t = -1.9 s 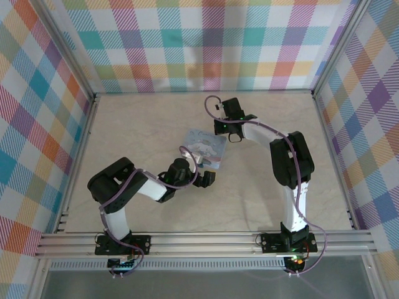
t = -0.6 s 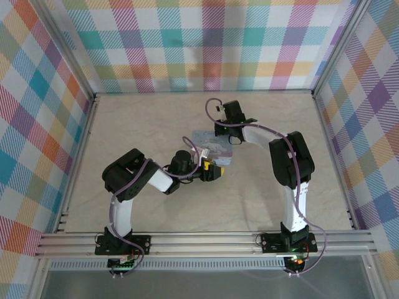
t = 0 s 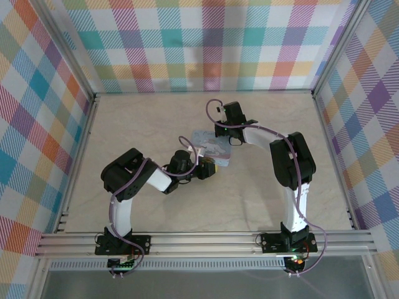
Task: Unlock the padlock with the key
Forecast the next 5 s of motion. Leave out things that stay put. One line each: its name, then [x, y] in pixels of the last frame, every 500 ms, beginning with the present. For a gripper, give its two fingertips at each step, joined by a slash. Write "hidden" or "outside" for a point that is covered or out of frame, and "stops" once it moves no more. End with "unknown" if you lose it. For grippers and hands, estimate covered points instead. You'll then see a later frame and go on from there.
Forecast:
small teal padlock: [209, 164] [208, 164] [208, 164] [208, 164] [207, 164] [206, 164] [206, 163] [207, 162] [210, 159] [215, 154] [216, 152]
robot's left gripper: [212, 165]/[216, 166] [212, 165]/[218, 166] [212, 165]/[218, 167] [212, 165]/[218, 167] [212, 165]/[218, 167] [209, 165]/[213, 166] [209, 166]/[210, 166] [207, 167]/[208, 167] [210, 161]/[211, 161] [216, 157]/[217, 156] [217, 155]/[218, 154]
robot's right gripper: [217, 127]/[217, 127] [217, 127]/[217, 127] [220, 128]/[220, 128] [238, 129]/[238, 129] [235, 137]/[235, 137] [233, 137]/[234, 137] [233, 137]/[234, 137] [234, 135]/[235, 135] [241, 144]/[242, 144] [236, 151]/[237, 151] [241, 152]/[241, 152]

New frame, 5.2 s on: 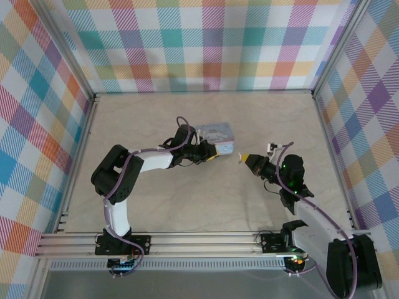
small silver key: [241, 157] [234, 162] [227, 161] [223, 158] stops
robot's right gripper: [242, 157]/[242, 157] [239, 160]/[239, 161] [227, 162]/[227, 162] [225, 157]/[225, 158] [224, 155]/[224, 155] [223, 155]/[223, 155] [224, 159]/[224, 159] [222, 156]/[222, 156] stops

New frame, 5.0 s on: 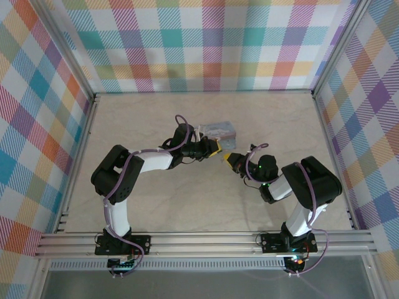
light blue tin box: [216, 138] [216, 136] [216, 135] [216, 133] [216, 133] [214, 133] [213, 133] [221, 140] [224, 144] [226, 146] [228, 146]
small teal padlock: [219, 147] [219, 146] [219, 143] [218, 140] [217, 138] [215, 137] [213, 139] [216, 154] [219, 157] stops
small silver key: [223, 155] [223, 153] [223, 149] [223, 146] [221, 143] [218, 141] [216, 143] [219, 158] [223, 160] [224, 162] hidden
robot's left gripper: [220, 149]/[221, 149] [220, 148]/[221, 147] [220, 145]/[221, 144] [220, 141]/[221, 140] [218, 139]/[219, 138] [217, 139]/[217, 138] [214, 141]/[215, 140] [216, 155]/[217, 154] [221, 158]/[222, 157] stops
robot's right gripper: [225, 155]/[225, 155] [224, 153]/[224, 153] [224, 150]/[224, 151] [224, 146]/[224, 146] [222, 143]/[222, 144] [219, 140]/[219, 141] [217, 142]/[217, 143] [219, 156]/[219, 159] [224, 159]/[227, 163] [227, 166]/[232, 167] [221, 166]/[228, 164]

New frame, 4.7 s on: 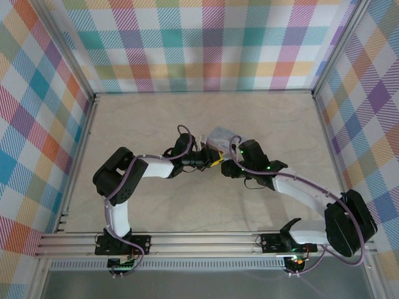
small teal padlock: [221, 158] [222, 158] [222, 158] [220, 160] [219, 161] [221, 161] [224, 161] [228, 161] stops
robot's left gripper: [222, 159]/[223, 158] [222, 160]/[223, 159] [222, 159]/[223, 159] [219, 163]/[222, 160] [205, 161]/[210, 157] [195, 146]/[202, 142] [200, 142]/[207, 138] [201, 142]/[208, 138] stops
robot's right gripper: [223, 167]/[229, 167] [220, 167]/[228, 164] [222, 164]/[223, 164] [221, 168]/[221, 167] [220, 174]/[220, 174] [219, 177]/[224, 175] [227, 168]/[236, 166] [230, 166]/[239, 165] [230, 175]/[238, 174] [230, 173]/[233, 172] [231, 172]/[232, 172]

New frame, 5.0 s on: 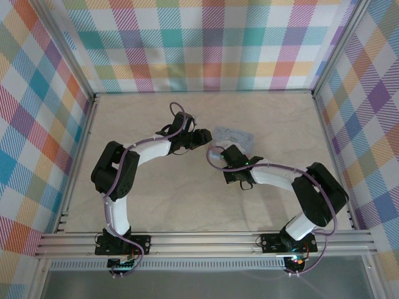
light blue tin box: [232, 146] [232, 146] [232, 145] [232, 144] [231, 142] [231, 141] [229, 139] [229, 138] [228, 137] [230, 139] [230, 140]
small teal padlock: [229, 162] [227, 160] [227, 160] [227, 160] [226, 157] [226, 155] [224, 153] [223, 152] [223, 151] [223, 152] [223, 158]
robot's left gripper: [203, 142]/[211, 138] [203, 142]/[211, 138] [204, 141]/[211, 137] [204, 141]/[211, 137] [204, 142]/[212, 138] [205, 144]/[212, 140] [201, 135]/[208, 131] [201, 124]/[209, 121] [207, 122]/[214, 119] [211, 131]/[216, 128] [206, 130]/[212, 126]
robot's right gripper: [231, 172]/[232, 172] [225, 171]/[231, 167] [228, 172]/[235, 169] [229, 168]/[229, 168] [226, 168]/[226, 168] [226, 164]/[227, 163] [226, 161]/[226, 161] [220, 156]/[220, 156] [220, 156]/[220, 156] [217, 153]/[217, 153] [217, 153]/[217, 153]

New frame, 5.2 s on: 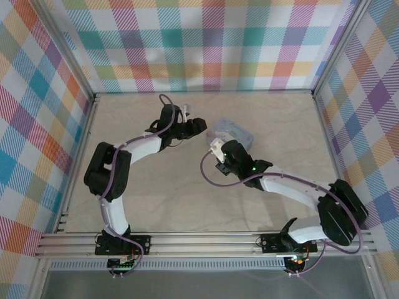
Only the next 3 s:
small teal padlock: [223, 161] [233, 170] [225, 178] [216, 185] stops
robot's left gripper: [200, 129]/[206, 126] [186, 141]/[194, 138] [181, 152]/[189, 149] [179, 152]/[187, 148] [160, 151]/[179, 146] [123, 146]/[146, 141] [121, 154]/[142, 150]
robot's right gripper: [221, 154]/[221, 154] [233, 162]/[233, 161] [217, 180]/[218, 180] [211, 185]/[217, 182] [226, 161]/[247, 157] [275, 147]/[299, 153] [273, 149]/[296, 153]

